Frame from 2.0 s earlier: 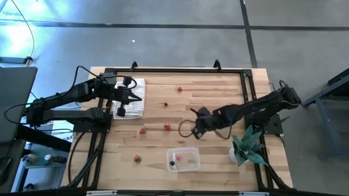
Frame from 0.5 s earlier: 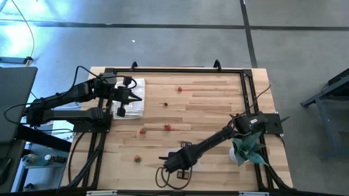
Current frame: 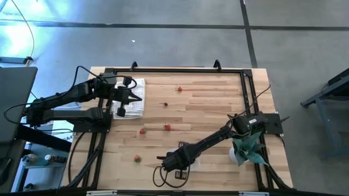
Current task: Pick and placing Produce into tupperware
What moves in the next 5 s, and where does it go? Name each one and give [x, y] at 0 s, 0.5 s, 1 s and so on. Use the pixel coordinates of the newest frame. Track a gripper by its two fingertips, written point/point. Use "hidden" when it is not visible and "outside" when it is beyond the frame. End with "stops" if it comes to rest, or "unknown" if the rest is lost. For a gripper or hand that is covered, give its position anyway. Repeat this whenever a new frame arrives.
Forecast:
robot's right gripper: [180, 164]/[181, 161] [179, 165]/[179, 161] [180, 165]/[180, 160] [181, 156]/[181, 151] [181, 109]/[183, 104] [178, 77]/[181, 74] [177, 89]/[180, 88] [180, 91]/[182, 89] [177, 90]/[182, 87] [178, 93]/[183, 89] [177, 90]/[182, 86]

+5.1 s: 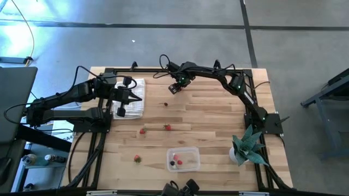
robot's right gripper: [178, 90]/[182, 87] [179, 91]/[182, 89] [179, 91]/[182, 89] [179, 91]/[182, 89] [179, 91]/[182, 89] [177, 87]/[180, 85] [187, 96]/[190, 93] [193, 135]/[195, 131] [188, 161]/[190, 156] [185, 159]/[187, 155] [183, 160]/[184, 156]

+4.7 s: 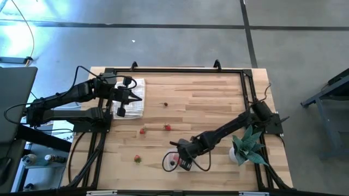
robot's right gripper: [183, 160]/[185, 156] [183, 160]/[185, 156] [182, 160]/[183, 155] [182, 162]/[183, 157] [181, 161]/[183, 156] [182, 160]/[184, 154] [186, 156]/[187, 150] [215, 129]/[218, 123] [221, 126]/[223, 122] [209, 139]/[208, 134] [205, 139]/[204, 134]

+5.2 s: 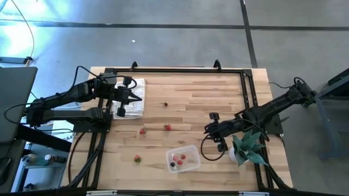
robot's left gripper: [142, 100]/[142, 100] [143, 99]/[143, 99] [149, 90]/[149, 90] [143, 103]/[143, 103] [134, 117]/[134, 117] [133, 125]/[133, 130] [137, 132]/[136, 137] [140, 131]/[140, 136] [141, 131]/[141, 137] [143, 130]/[143, 136] [147, 128]/[147, 133]

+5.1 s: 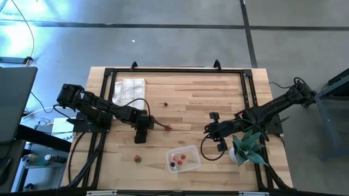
robot's left gripper: [147, 128]/[147, 134] [147, 129]/[146, 134] [149, 134]/[148, 139] [165, 144]/[163, 149] [177, 155]/[173, 161] [185, 163]/[182, 168] [190, 157]/[188, 161] [188, 159]/[185, 163] [186, 159]/[183, 163] stops

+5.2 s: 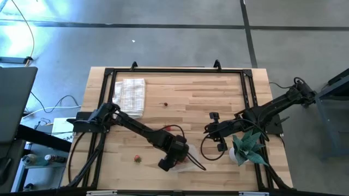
clear plastic container: [182, 158] [178, 156] [176, 154] stops
robot's left gripper: [179, 156]/[176, 161] [172, 153]/[169, 158] [171, 150]/[167, 155] [169, 137]/[165, 143] [165, 109]/[163, 116] [167, 95]/[164, 101] [168, 84]/[164, 89] [167, 92]/[163, 95] [169, 100]/[164, 103] [168, 102]/[164, 105] [169, 103]/[165, 106]

